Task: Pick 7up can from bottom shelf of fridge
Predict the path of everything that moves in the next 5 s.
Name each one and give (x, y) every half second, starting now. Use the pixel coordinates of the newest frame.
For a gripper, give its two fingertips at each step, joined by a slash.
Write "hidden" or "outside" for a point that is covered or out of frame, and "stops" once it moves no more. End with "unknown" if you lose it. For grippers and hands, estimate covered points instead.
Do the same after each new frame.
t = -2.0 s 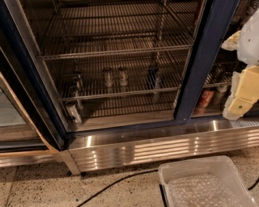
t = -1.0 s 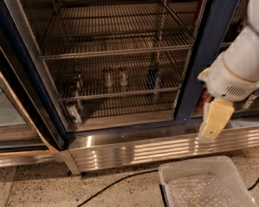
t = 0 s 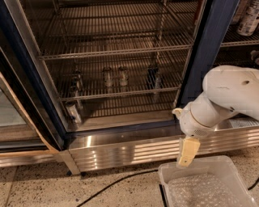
gripper: (180, 167)/(173, 112) (176, 166)/(171, 113) (164, 165)/(166, 116) (157, 160)/(160, 115) (149, 156)/(155, 113) (141, 151)/(150, 112) (134, 147)/(146, 110) (126, 142)/(140, 108) (121, 138)/(136, 105) (117, 135)/(133, 103) (113, 132)/(130, 101)

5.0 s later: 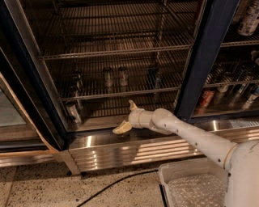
gripper: (113, 132)/(130, 101) (107, 126)/(124, 96) (104, 122)/(122, 93) (102, 117)/(122, 90) (98, 111)/(121, 86) (95, 105)/(121, 83) (93, 100)/(119, 81) (93, 98)/(118, 80) (93, 96)/(116, 78) stops

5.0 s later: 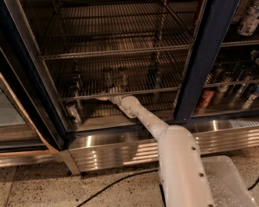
gripper: (94, 97)/(117, 80) (91, 94)/(116, 78) (89, 92)/(115, 77) (89, 89)/(117, 75) (90, 86)/(118, 74) (91, 85)/(118, 73) (91, 84)/(117, 73) (93, 84)/(116, 73) (93, 84)/(116, 73) (95, 82)/(113, 74) (96, 81)/(111, 75)

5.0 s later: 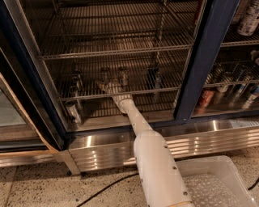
gripper: (96, 81)/(111, 75) (94, 82)/(112, 74) (92, 81)/(112, 73) (91, 81)/(113, 72) (92, 81)/(113, 72) (92, 81)/(113, 72) (91, 80)/(112, 72) (93, 79)/(112, 72) (95, 79)/(112, 72) (98, 77)/(111, 73) (100, 76)/(109, 74)

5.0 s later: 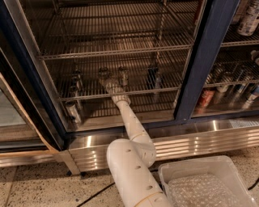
silver-green 7up can: (105, 77) (104, 77) (102, 78) (103, 77) (105, 78) (107, 78) (109, 77) (108, 78) (107, 80) (106, 83) (106, 86)
gripper: (100, 76)/(109, 74) (99, 77)/(109, 74) (96, 77)/(107, 74) (97, 77)/(108, 74) (99, 77)/(110, 74) (101, 77)/(112, 74) (103, 76)/(114, 73) (102, 76)/(113, 73) (101, 78)/(112, 76) (100, 82)/(111, 79) (99, 86)/(110, 81)

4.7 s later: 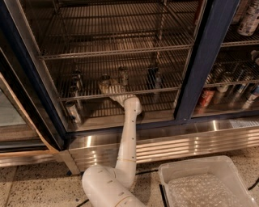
silver-green 7up can: (106, 84) (105, 87) (107, 88) (110, 90) (108, 95) (108, 97) (107, 102) (108, 108) (105, 112) (101, 117) (96, 122)
gripper: (100, 83)/(111, 80) (99, 87)/(110, 82) (101, 88)/(112, 83) (103, 90)/(114, 85) (101, 95)/(113, 89) (100, 97)/(112, 91) (100, 101)/(112, 95) (100, 107)/(113, 100) (97, 112)/(110, 104) (92, 117)/(105, 109) (87, 123)/(100, 114)

